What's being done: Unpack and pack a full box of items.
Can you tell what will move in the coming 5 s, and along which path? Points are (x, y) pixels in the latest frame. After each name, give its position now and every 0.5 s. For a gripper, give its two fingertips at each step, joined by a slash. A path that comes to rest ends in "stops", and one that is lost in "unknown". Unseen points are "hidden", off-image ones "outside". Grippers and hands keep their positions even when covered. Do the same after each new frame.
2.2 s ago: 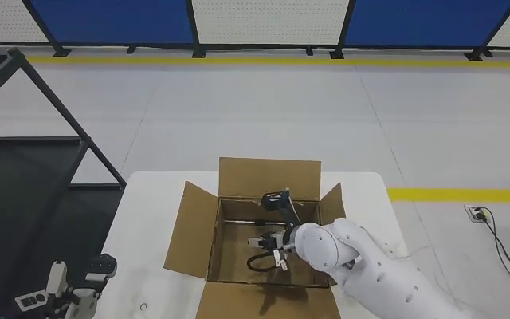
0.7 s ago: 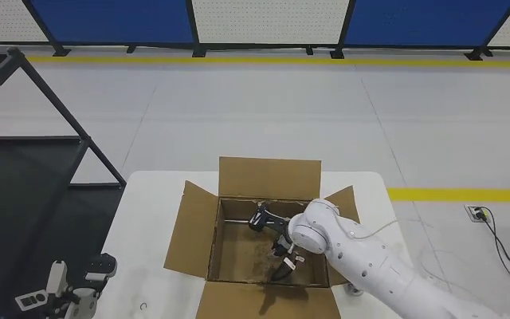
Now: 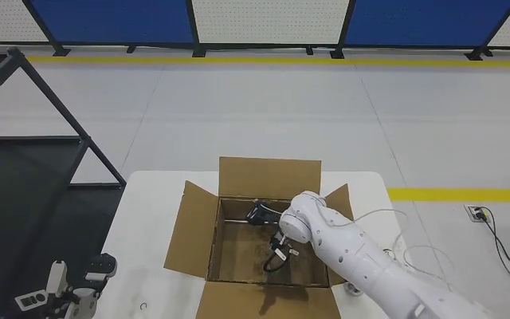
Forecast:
robot's right gripper: (267, 255)/(290, 221) (268, 256)/(291, 222) (270, 256)/(291, 220) (272, 246)/(285, 228) (265, 243)/(280, 225) (263, 240)/(276, 223) (272, 242)/(286, 224) (269, 241)/(289, 225) (262, 242)/(295, 220) (260, 241)/(294, 221) (267, 234)/(280, 221)

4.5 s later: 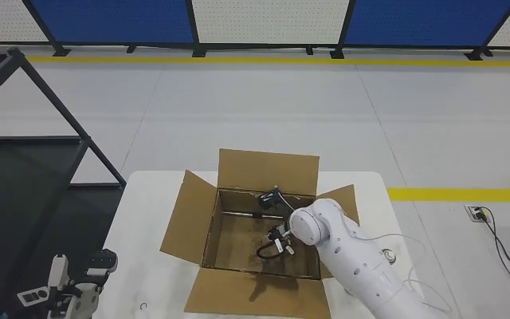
robot's right gripper: (260, 241)/(294, 221) (267, 234)/(280, 221) (258, 250)/(284, 216) (260, 244)/(285, 220) (259, 248)/(284, 211) (261, 242)/(282, 201) (261, 247)/(285, 208) (258, 243)/(285, 211) (254, 253)/(278, 216) (250, 255)/(269, 218) (250, 255)/(269, 218)

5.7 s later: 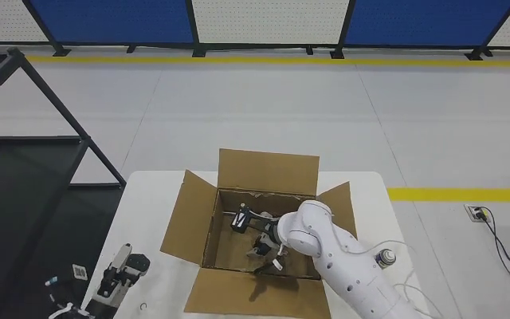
open cardboard box: (264, 234) (264, 234) (264, 234) (264, 234) (268, 234) (272, 237) (273, 238) (274, 243) (275, 246) (274, 246) (270, 245)
robot's left gripper: (141, 257)/(126, 246) (146, 264)/(134, 247) (172, 261)/(166, 256) (176, 245)/(174, 240) (180, 237)/(180, 235) (183, 242)/(183, 242) (182, 242)/(182, 242) (182, 243)/(182, 244) (177, 246)/(177, 247) (175, 246)/(175, 246) (173, 238)/(172, 239)
robot's right gripper: (248, 258)/(266, 216) (253, 262)/(270, 219) (254, 263)/(270, 220) (255, 263)/(271, 221) (256, 263)/(273, 221) (256, 263)/(273, 221) (256, 263)/(273, 221) (256, 263)/(273, 221) (256, 264)/(273, 222) (256, 262)/(273, 220) (260, 267)/(278, 222)

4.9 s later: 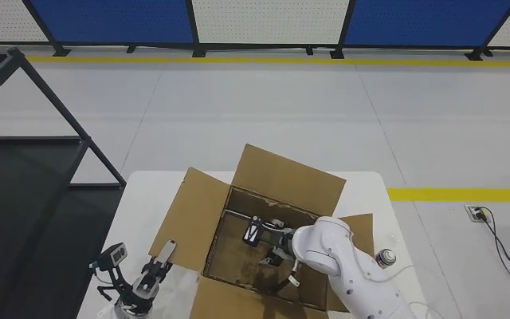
open cardboard box: (271, 246) (266, 244) (260, 243) (253, 243) (249, 242) (249, 242) (249, 242) (249, 242) (249, 242) (250, 240) (250, 238)
robot's left gripper: (173, 240)/(173, 240) (170, 235)/(170, 235) (164, 233)/(164, 233) (160, 231)/(158, 233) (150, 234)/(134, 250) (110, 243)/(76, 275) (118, 240)/(84, 270) (126, 238)/(93, 268) (130, 236)/(101, 263) (134, 235)/(107, 260) (136, 233)/(109, 256)
robot's right gripper: (259, 267)/(277, 222) (267, 258)/(288, 214) (275, 249)/(293, 204) (279, 241)/(299, 198) (281, 224)/(301, 182) (293, 192)/(316, 159) (295, 189)/(319, 160) (303, 181)/(316, 166) (307, 180)/(308, 180) (306, 179)/(307, 178) (307, 176)/(307, 176)

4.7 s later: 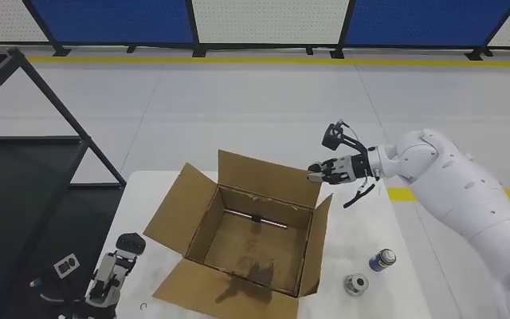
metal shaft with black band: (256, 219) (257, 218) (259, 217) (259, 217) (259, 216) (258, 216) (255, 212) (258, 213) (251, 229) (234, 245) (241, 249)
robot's left gripper: (135, 234)/(108, 258) (136, 233)/(108, 255) (136, 233)/(108, 255) (135, 233)/(107, 255) (136, 233)/(108, 255) (143, 231)/(118, 250) stops
robot's right gripper: (306, 177)/(306, 177) (304, 177)/(305, 177) (302, 177)/(302, 177) (299, 178)/(299, 178) (299, 178)/(299, 178) (293, 179)/(293, 178) (293, 181)/(293, 181) (293, 182)/(293, 181) (293, 186)/(293, 185) (297, 177)/(297, 176) (299, 190)/(304, 159)

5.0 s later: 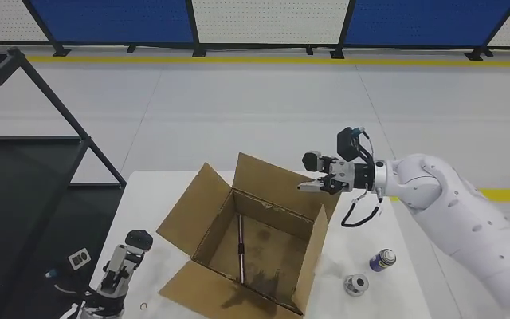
open cardboard box: (255, 247) (255, 247) (255, 247) (253, 246) (250, 246) (248, 245) (236, 238) (228, 235) (226, 235) (229, 239) (231, 240)
metal shaft with black band: (241, 249) (247, 249) (247, 249) (244, 247) (240, 246) (237, 244) (229, 239) (231, 231) (235, 229) (241, 232) (243, 234)
robot's left gripper: (143, 231)/(119, 249) (143, 230)/(124, 245) (166, 237)/(167, 245) (185, 226)/(188, 228) (176, 228)/(176, 228) (162, 227)/(162, 227) (149, 226)/(149, 226) (142, 225)/(141, 225) (142, 228)/(142, 228) (150, 239)/(149, 239) (141, 254)/(131, 255)
robot's right gripper: (299, 190)/(304, 159) (303, 190)/(308, 150) (309, 189)/(315, 148) (317, 195)/(323, 153) (319, 197)/(324, 154) (327, 198)/(333, 156) (328, 199)/(334, 156) (327, 198)/(332, 155) (325, 199)/(330, 156) (322, 201)/(327, 157) (317, 195)/(323, 157)

